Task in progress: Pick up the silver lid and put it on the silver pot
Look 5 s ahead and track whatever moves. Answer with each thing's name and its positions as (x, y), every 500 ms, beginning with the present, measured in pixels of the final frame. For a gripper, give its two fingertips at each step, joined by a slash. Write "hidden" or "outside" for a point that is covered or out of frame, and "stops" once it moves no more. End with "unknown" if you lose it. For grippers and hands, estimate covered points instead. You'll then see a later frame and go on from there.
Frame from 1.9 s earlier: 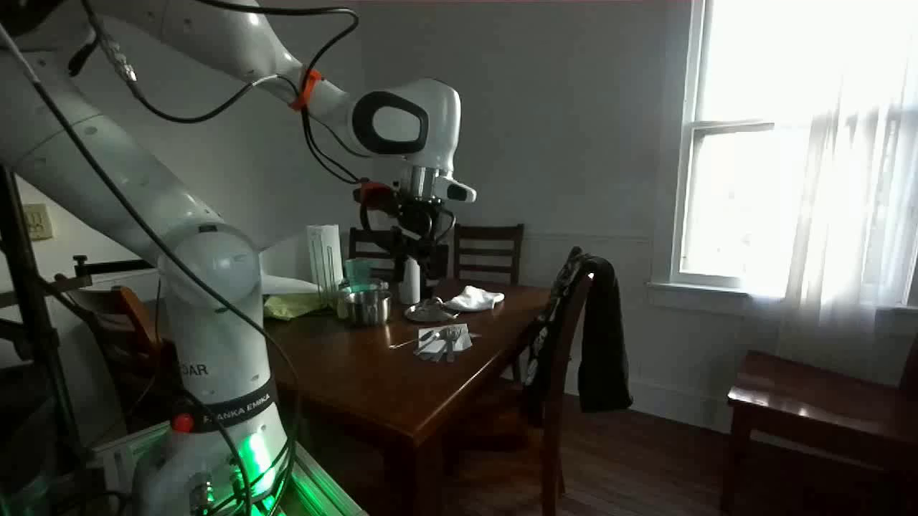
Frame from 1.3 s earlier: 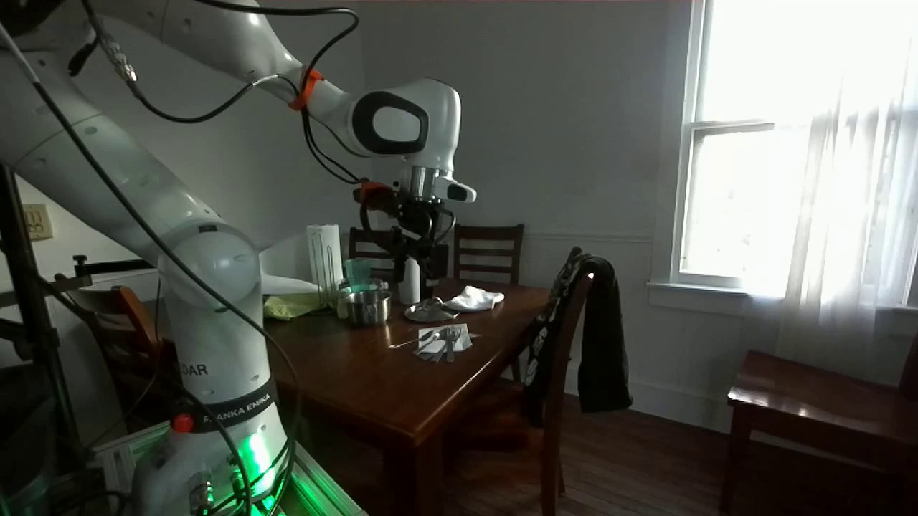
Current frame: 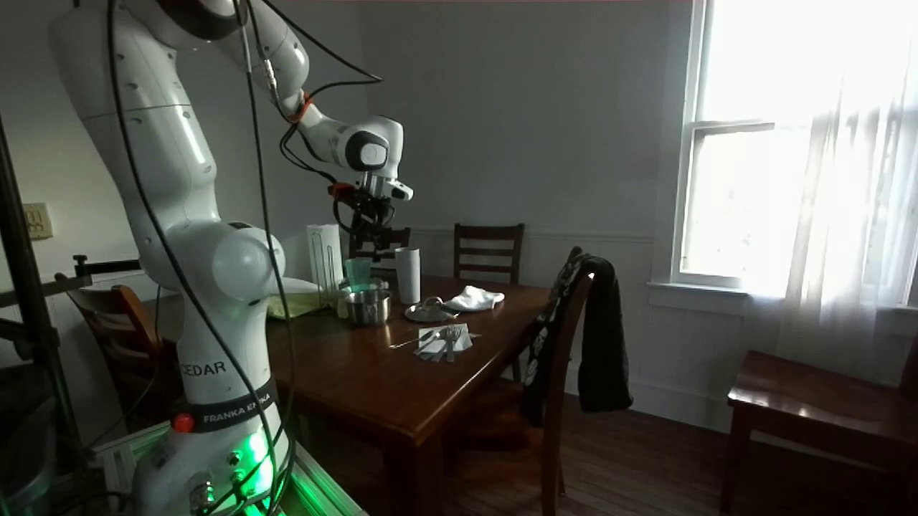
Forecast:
silver pot lid: (430, 312) (430, 312) (430, 312) (430, 312) (430, 312) (430, 312) (430, 312) (432, 312) (436, 310) (435, 299) (422, 283)
gripper: (376, 262)/(360, 250) (400, 272)/(388, 265) (408, 276)/(395, 269) (407, 277)/(395, 270) (410, 288)/(400, 280) (424, 293)/(415, 286) (432, 299)/(424, 291) (435, 302)/(431, 298) (439, 300)/(437, 299) (439, 287)/(438, 286) (425, 274)/(424, 273)

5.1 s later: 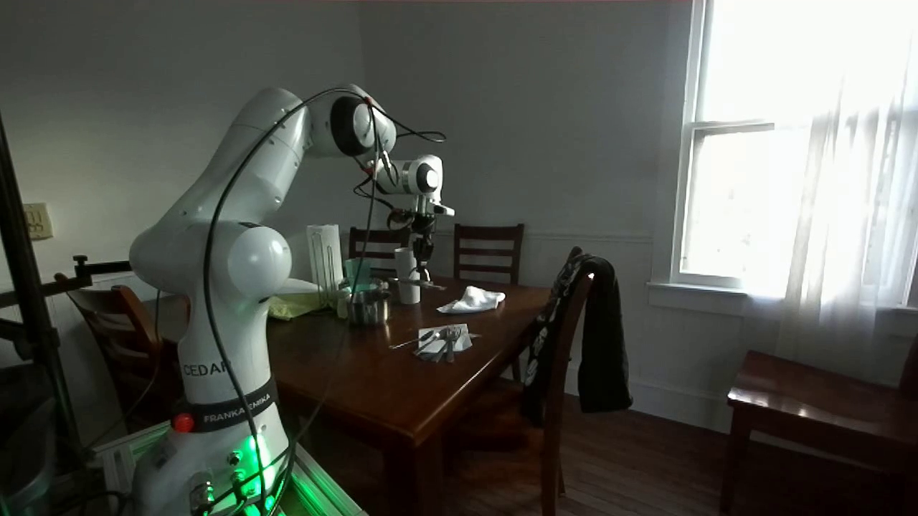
silver pot lid: (420, 281) (398, 277) (381, 277) (370, 280) (367, 285) (364, 289) stops
gripper: (422, 272)/(421, 272) (400, 268)/(398, 267) (382, 264)/(380, 263) (373, 272)/(371, 271) (368, 274)/(365, 273) (363, 279)/(361, 278) (366, 279)/(364, 278) stops

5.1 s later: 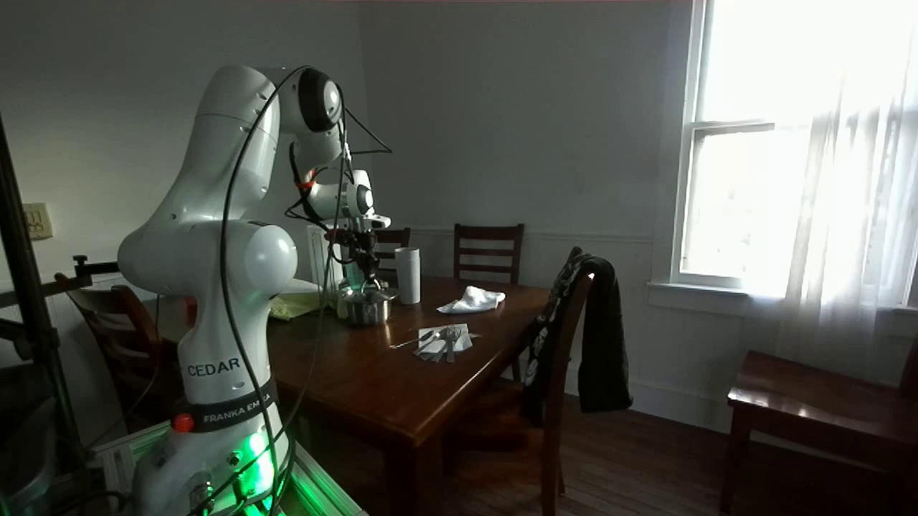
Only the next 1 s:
gripper: (372, 283)/(370, 282) (374, 283)/(367, 280) (374, 266)/(358, 262)

